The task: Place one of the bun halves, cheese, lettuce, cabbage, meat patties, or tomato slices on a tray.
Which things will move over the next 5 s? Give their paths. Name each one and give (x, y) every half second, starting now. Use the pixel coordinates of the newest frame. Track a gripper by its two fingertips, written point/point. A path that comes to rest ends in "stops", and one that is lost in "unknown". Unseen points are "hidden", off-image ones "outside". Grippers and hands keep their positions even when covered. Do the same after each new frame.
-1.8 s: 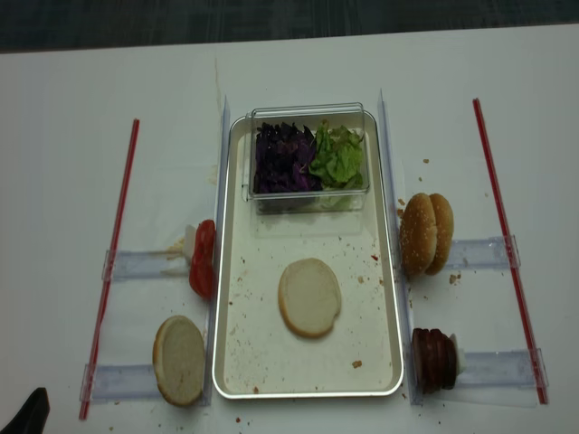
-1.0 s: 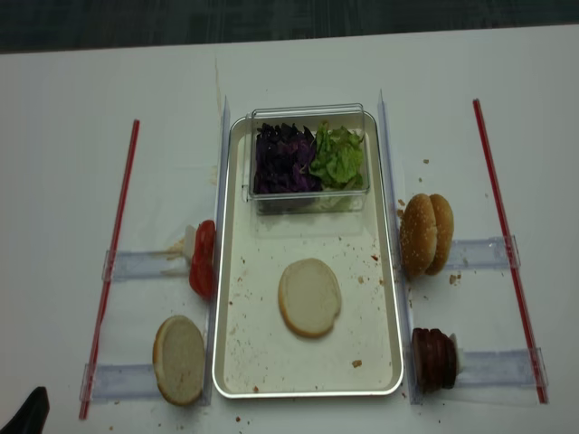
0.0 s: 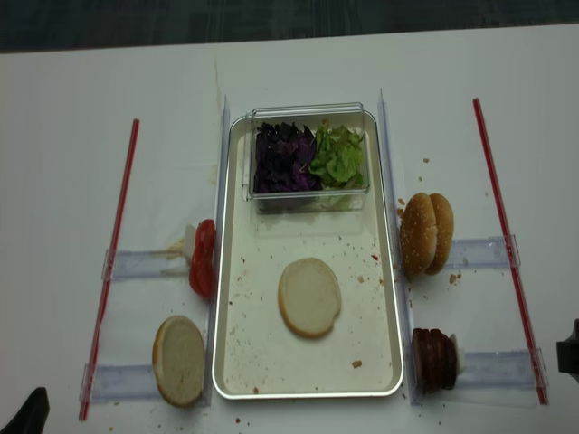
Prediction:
robot's right gripper: outside outside outside (562, 243)/outside (524, 163)/(577, 158) (510, 122)/(561, 119) (463, 127)/(513, 124) (368, 145)/(416, 137) (310, 153)/(358, 141) (310, 156)/(346, 145) (314, 168)/(344, 157)

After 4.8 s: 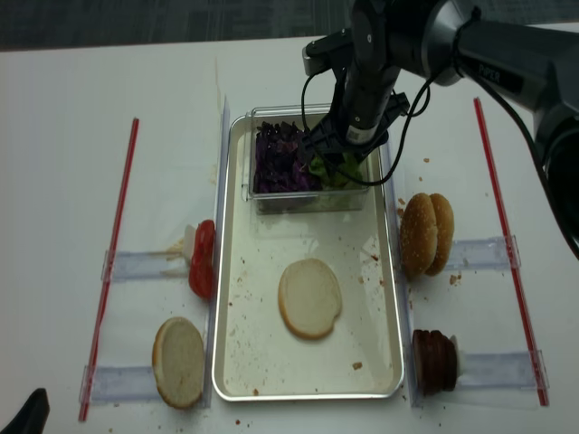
green lettuce leaf: (337, 158) (338, 162) (335, 148) (331, 121) (336, 128) (344, 148) (377, 221) (338, 249) (326, 268) (315, 287) (311, 296)
robot's right gripper: (313, 163)/(345, 152) (327, 167)/(334, 164) (323, 143)/(327, 141) (323, 114)/(328, 112) (326, 123)/(331, 122) (338, 148)/(343, 146) (380, 207)/(385, 204) (314, 242)/(319, 238) (270, 279)/(275, 275) (279, 273)/(283, 269) (282, 278)/(287, 274)

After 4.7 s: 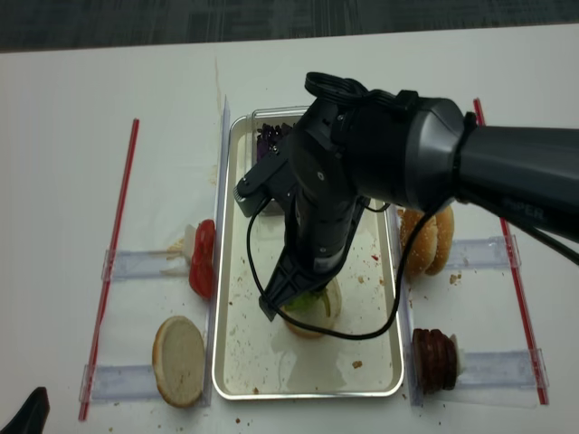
robot's right gripper: (281, 277)/(285, 273) (282, 279)/(291, 271) (262, 297)/(309, 253) (258, 286)/(306, 241) (257, 264)/(309, 217) (309, 211)/(364, 174) (459, 135)/(522, 120) (515, 135)/outside (528, 166)/outside (555, 261)/outside outside

